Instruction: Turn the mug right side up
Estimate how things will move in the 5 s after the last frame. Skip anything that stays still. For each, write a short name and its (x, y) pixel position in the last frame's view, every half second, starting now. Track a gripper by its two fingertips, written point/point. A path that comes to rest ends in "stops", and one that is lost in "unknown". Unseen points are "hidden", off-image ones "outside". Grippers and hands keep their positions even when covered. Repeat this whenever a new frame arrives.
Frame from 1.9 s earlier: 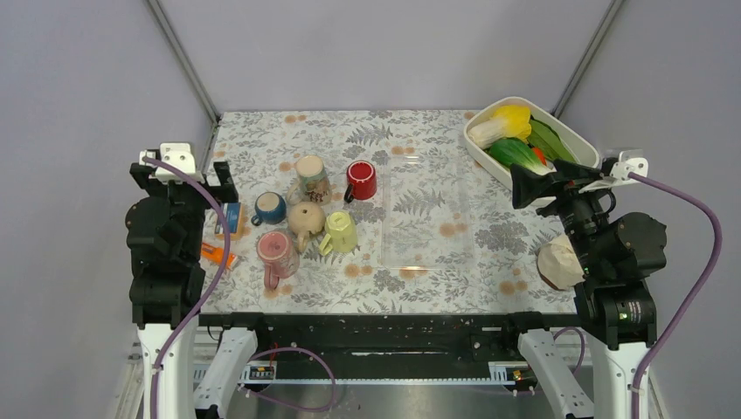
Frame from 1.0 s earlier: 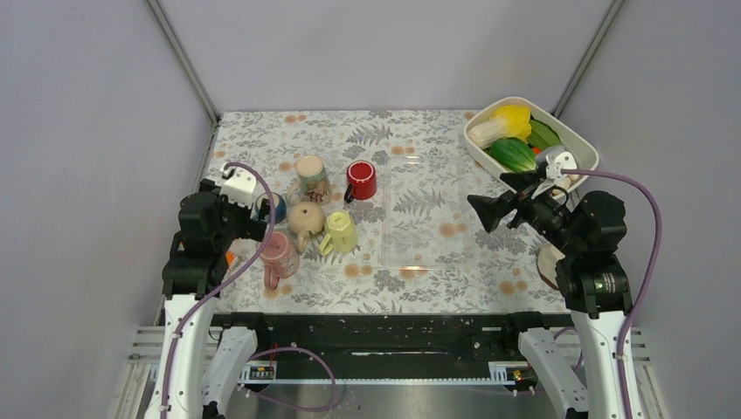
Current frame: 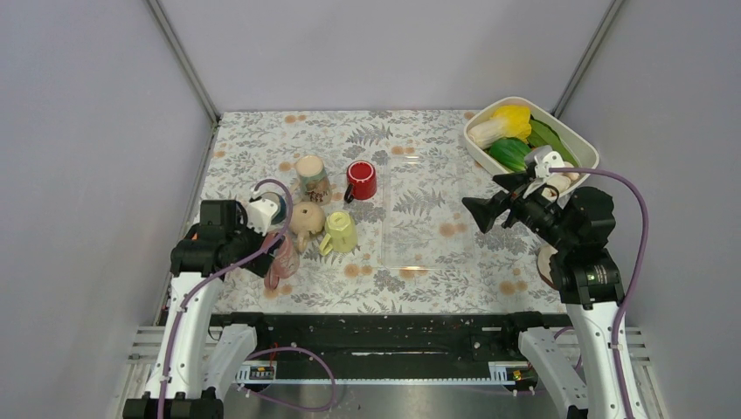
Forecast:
pink patterned mug: (277, 255) (277, 255) (277, 251) (277, 248) (277, 246) (279, 243) (278, 242) (270, 231) (275, 186) (329, 130) (350, 131)
robot's left gripper: (240, 244)/(270, 262) (246, 254)/(273, 272) (250, 255)/(268, 267) (250, 247)/(264, 256) (255, 251)/(268, 261) (259, 253)/(267, 259) (261, 253)/(265, 256) (251, 236)/(256, 238) (250, 191)/(255, 193) (312, 142)/(316, 143) (341, 150)/(342, 149)
robot's right gripper: (463, 197)/(492, 176) (465, 195)/(495, 175) (465, 194)/(496, 175) (465, 195)/(496, 175) (466, 195)/(497, 175) (466, 195)/(497, 175) (466, 195)/(497, 175) (464, 195)/(494, 176) (454, 192)/(478, 173) (442, 164)/(454, 152) (398, 177)/(402, 170)

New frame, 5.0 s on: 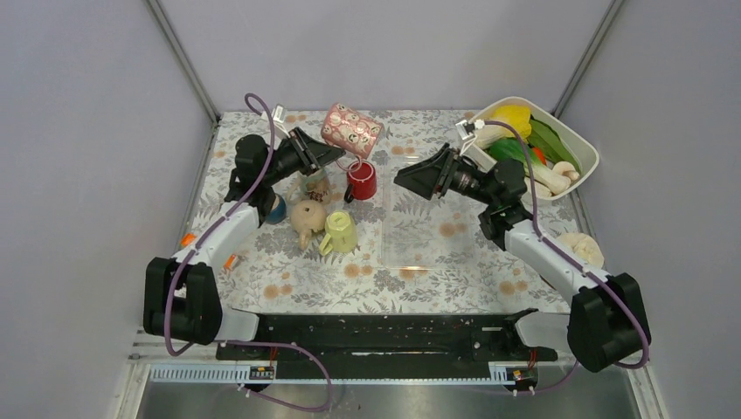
pink patterned mug: (352, 132) (359, 131) (372, 137) (377, 139) (378, 140) (383, 138) (405, 134) (428, 136) (435, 149) (436, 165) (466, 193)
robot's left gripper: (343, 151)/(344, 150) (352, 151)/(353, 149) (365, 157)/(366, 156) (373, 160)/(373, 159) (373, 162)/(374, 161) (375, 165)/(377, 163) (372, 166)/(378, 165) (334, 148)/(347, 148) (262, 159)/(284, 158) (252, 194)/(278, 201) (252, 197)/(279, 204)
robot's right gripper: (395, 177)/(398, 171) (373, 176)/(379, 176) (367, 172)/(371, 173) (366, 173)/(368, 175) (370, 175)/(372, 176) (376, 172)/(377, 174) (393, 166)/(395, 168) (419, 167)/(421, 168) (432, 178)/(437, 179) (443, 174)/(448, 173) (449, 178)/(454, 176)

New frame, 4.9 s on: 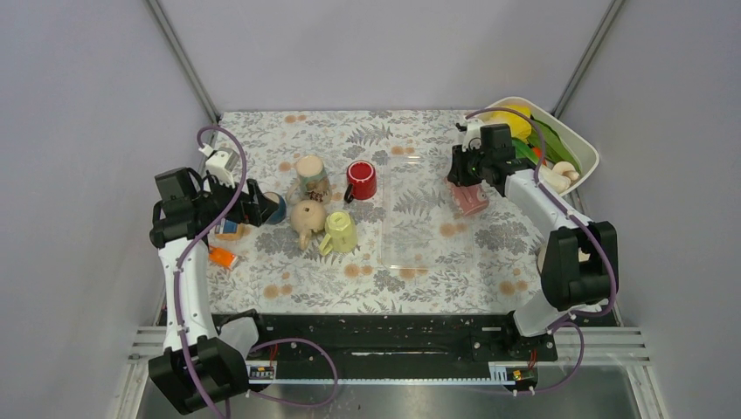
pink patterned mug: (468, 194) (452, 187) (424, 203) (413, 211) (414, 211) (410, 210) (403, 208) (395, 206) (400, 205) (427, 184) (438, 162)
robot's left gripper: (252, 197)/(278, 204) (275, 185)/(297, 200) (359, 153)/(372, 168) (390, 183)/(399, 197) (405, 204)/(407, 208) (394, 196)/(396, 197) (389, 197)/(391, 199) (382, 193)/(384, 195) (355, 161)/(379, 182) (262, 171)/(290, 180) (268, 189)/(292, 199)
robot's right gripper: (449, 178)/(454, 177) (437, 171)/(441, 168) (422, 209)/(422, 203) (421, 215)/(422, 209) (421, 217)/(421, 211) (427, 216)/(435, 193) (414, 223)/(426, 192) (412, 214)/(414, 207) (421, 213)/(424, 206) (441, 194)/(445, 190) (449, 169)/(454, 166)

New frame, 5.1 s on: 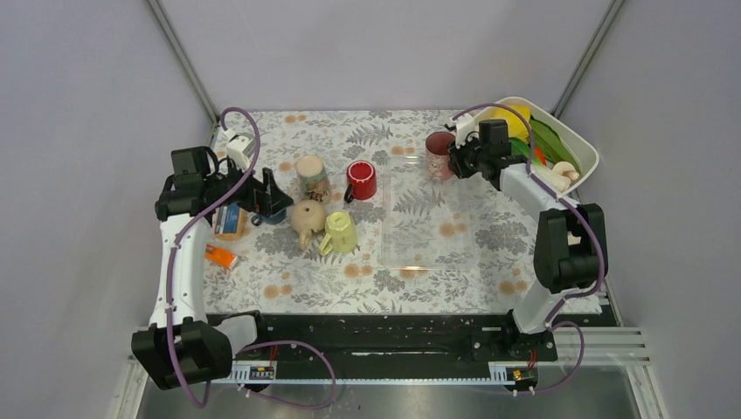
dark blue mug: (270, 208) (270, 208) (270, 208) (270, 208) (270, 208) (270, 208) (270, 208) (270, 208) (269, 209) (267, 208) (268, 180)
robot's left gripper: (269, 189)/(293, 199) (270, 188)/(293, 199) (271, 188)/(294, 199) (270, 187)/(293, 198) (257, 181)/(282, 193) (259, 178)/(281, 192) (257, 187)/(276, 204) (260, 200)/(278, 216) (262, 200)/(279, 214) (255, 204)/(272, 217) (250, 170)/(271, 183)
robot's right gripper: (450, 166)/(455, 163) (450, 169)/(455, 166) (453, 169)/(458, 166) (451, 171)/(474, 154) (464, 171)/(494, 144) (449, 199)/(473, 176) (448, 202)/(472, 179) (448, 204)/(471, 180) (448, 203)/(471, 179) (449, 202)/(471, 179) (446, 197)/(469, 174)

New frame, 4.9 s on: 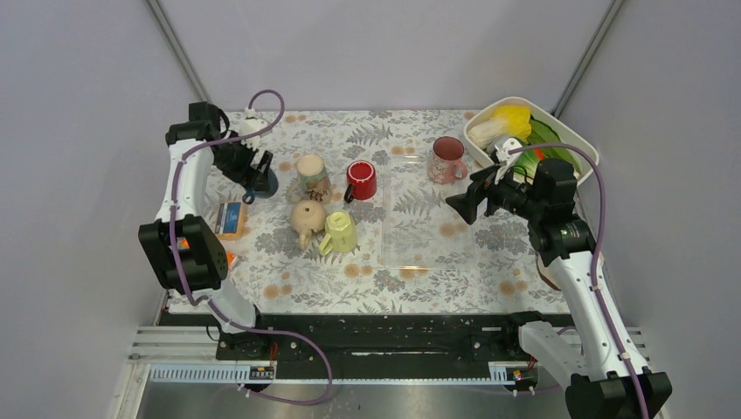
dark blue mug: (262, 184) (324, 145) (355, 136) (369, 138) (374, 141) (377, 142) (377, 143) (383, 149) (413, 165) (440, 181) (443, 196)
robot's left gripper: (248, 175)/(269, 189) (308, 138)/(327, 150) (352, 134)/(359, 134) (368, 140)/(367, 142) (372, 142)/(371, 144) (376, 142)/(375, 145) (375, 143)/(375, 147) (372, 147)/(375, 153) (320, 122)/(334, 129) (267, 173)/(292, 184) (266, 199)/(291, 211)
robot's right gripper: (447, 199)/(470, 176) (435, 177)/(452, 159) (420, 161)/(424, 156) (389, 171)/(390, 168) (379, 172)/(378, 168) (372, 171)/(371, 168) (371, 171)/(371, 170) (377, 176)/(378, 175) (413, 178)/(415, 175) (446, 204)/(448, 201) (455, 214)/(457, 212)

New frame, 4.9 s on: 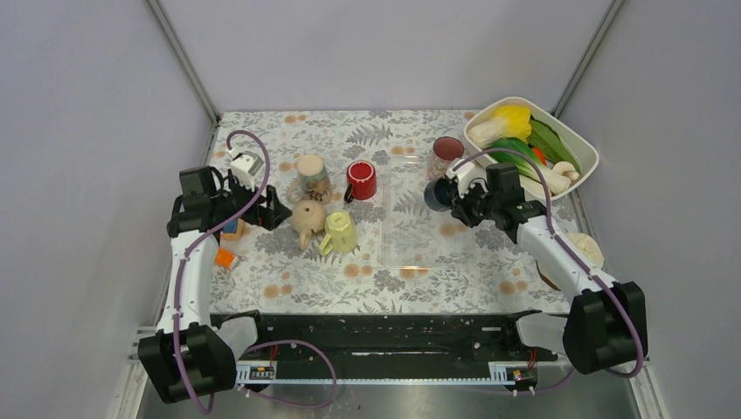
robot's left gripper: (266, 199)/(291, 211) (266, 200)/(290, 212) (267, 200)/(291, 212) (267, 201)/(291, 213) (268, 200)/(291, 213) (267, 200)/(291, 213) (267, 200)/(290, 213) (302, 215)/(320, 236) (315, 210)/(334, 231) (320, 223)/(334, 238) (328, 232)/(333, 238)
robot's right gripper: (453, 213)/(456, 210) (458, 221)/(461, 219) (459, 213)/(462, 210) (461, 214)/(463, 211) (461, 214)/(463, 211) (459, 215)/(466, 207) (464, 200)/(487, 177) (464, 204)/(493, 182) (454, 219)/(481, 199) stops

